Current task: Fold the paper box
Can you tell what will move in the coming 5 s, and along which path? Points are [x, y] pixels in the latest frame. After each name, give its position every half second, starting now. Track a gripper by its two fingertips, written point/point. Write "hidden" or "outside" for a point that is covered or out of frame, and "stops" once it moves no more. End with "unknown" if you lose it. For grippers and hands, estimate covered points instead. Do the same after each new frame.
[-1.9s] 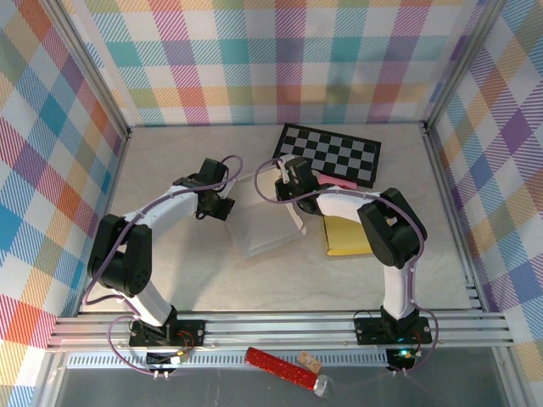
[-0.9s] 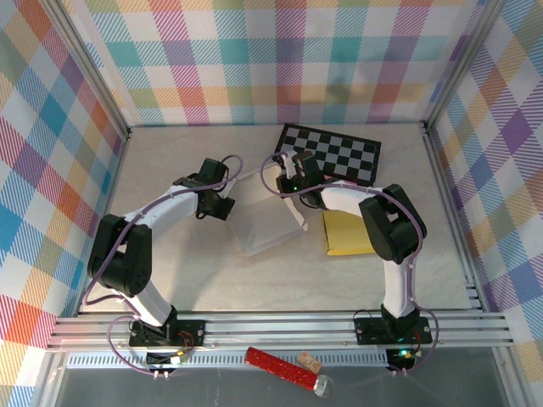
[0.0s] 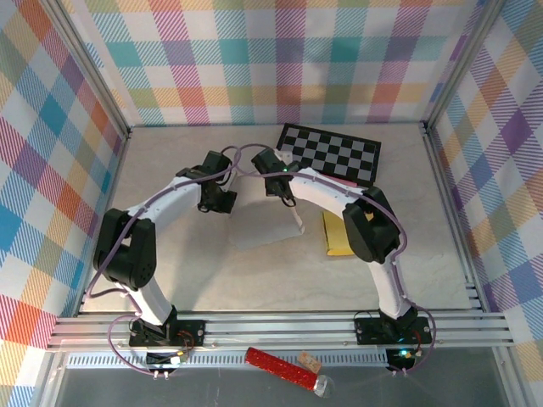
white paper box: [265, 210] [264, 221] [266, 223] [266, 221] [266, 220] [266, 220] [266, 220] [266, 220] [265, 218] [264, 215] [262, 212]
robot's left gripper: [225, 206]/[225, 207] [230, 216]/[230, 216] [229, 220]/[229, 220] [229, 219]/[229, 220] [230, 218]/[230, 218] [231, 218]/[231, 218] [231, 218]/[232, 218] [232, 217]/[232, 217] [233, 216]/[238, 216] [236, 210]/[241, 211] [236, 202]/[239, 202]
robot's right gripper: [284, 183]/[285, 183] [296, 208]/[297, 208] [289, 207]/[295, 207] [289, 204]/[293, 205] [293, 204]/[294, 204] [295, 206]/[296, 206] [289, 198]/[298, 198] [295, 204]/[298, 204] stops

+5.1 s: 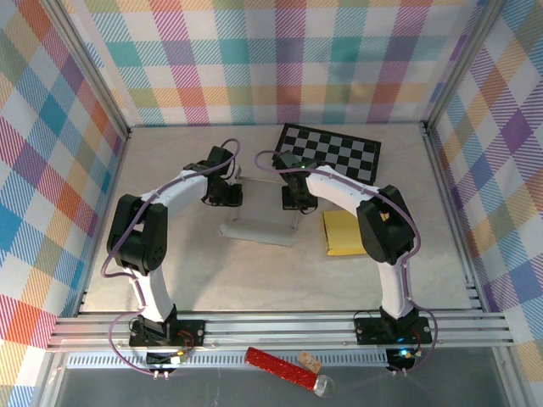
robot's left gripper: [236, 202]/[239, 202] [235, 204]/[235, 204] [232, 205]/[232, 205] [232, 207]/[232, 207] [228, 208]/[228, 208] [223, 206]/[236, 205] [226, 204]/[237, 203] [227, 205]/[227, 205] [224, 206]/[224, 206] [219, 203]/[235, 205] [217, 200]/[232, 200]
robot's right gripper: [296, 207]/[297, 207] [295, 207]/[296, 206] [291, 208]/[292, 208] [290, 210]/[291, 210] [289, 210]/[290, 211] [290, 213]/[291, 213] stops

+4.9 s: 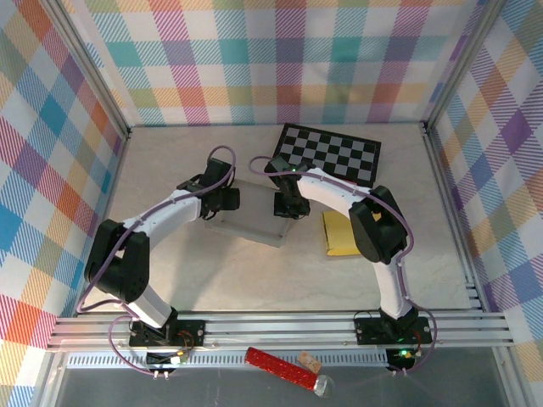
white paper box: [251, 213] [254, 212] [262, 209] [270, 207] [265, 202] stops
robot's left gripper: [215, 198]/[232, 198] [215, 192]/[230, 191] [199, 158]/[216, 153] [196, 215]/[210, 211] [214, 221]/[226, 217] [220, 212]/[231, 208] [222, 209]/[233, 205] [214, 209]/[227, 204] [196, 217]/[210, 213] [200, 230]/[216, 227] [206, 215]/[226, 213]
robot's right gripper: [288, 216]/[289, 216] [291, 219]/[292, 219] [297, 229]/[298, 229] [285, 242]/[287, 245] [272, 210]/[281, 226] [247, 185]/[264, 190] [232, 193]/[247, 193] [239, 191]/[240, 191] [260, 174]/[260, 175] [259, 173]/[261, 177] [273, 144]/[289, 155]

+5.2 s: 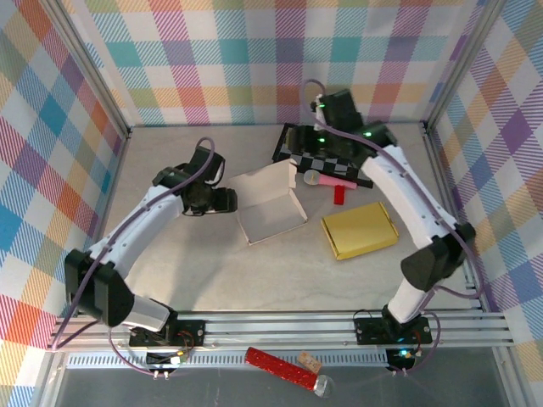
white paper box: [266, 202] [266, 202] [266, 202] [267, 202] [268, 202] [269, 200] [269, 197] [268, 196] [262, 195] stops
robot's left gripper: [211, 207]/[231, 206] [216, 201]/[231, 201] [221, 199]/[232, 199] [228, 196]/[233, 196] [231, 194]/[232, 194] [232, 192]/[233, 192] [233, 191]/[233, 191] [231, 186]/[231, 186] [227, 180]/[228, 180] [226, 187]/[226, 187] [227, 177]/[227, 177]
robot's right gripper: [292, 143]/[311, 145] [303, 179]/[314, 174] [292, 177]/[300, 171] [289, 175]/[292, 172] [291, 178]/[294, 175] [292, 177]/[296, 174] [294, 172]/[295, 170] [293, 170]/[293, 169] [288, 173]/[289, 173] [285, 180]/[285, 179] [285, 173]/[285, 173]

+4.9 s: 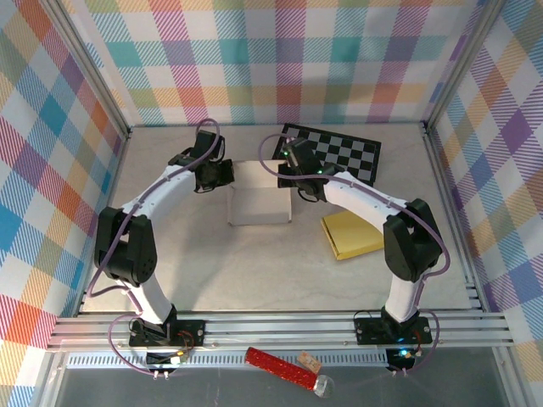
white paper box: [259, 192] [256, 192] [256, 195] [262, 200] [267, 205] stops
robot's left gripper: [227, 177]/[228, 177] [228, 186]/[228, 186] [228, 194]/[228, 194] [231, 195]/[231, 195] [232, 197]/[233, 197] [233, 198]/[233, 198] [232, 199]/[233, 198] [222, 203]/[237, 200] [215, 206]/[227, 196] [231, 218]/[238, 209] [235, 214]/[239, 209]
robot's right gripper: [285, 173]/[285, 173] [285, 181]/[286, 181] [283, 191]/[288, 191] [283, 193]/[299, 204] [274, 176]/[282, 194] [269, 176]/[274, 189] [268, 183]/[269, 187] [270, 190]/[271, 192] [273, 199]/[274, 201] [274, 204]/[275, 207] [273, 205]/[275, 209]

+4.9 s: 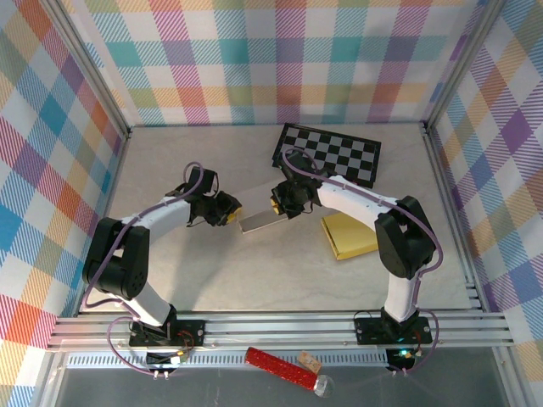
robot's right gripper: [274, 205]/[275, 209] [272, 209]/[279, 221] [291, 186]/[306, 194] [286, 198]/[302, 197] [285, 200]/[298, 200] [284, 200]/[296, 200] [285, 203]/[294, 203] [287, 206]/[293, 206] [288, 207]/[293, 207] [289, 209]/[300, 211] [286, 203]/[301, 207]

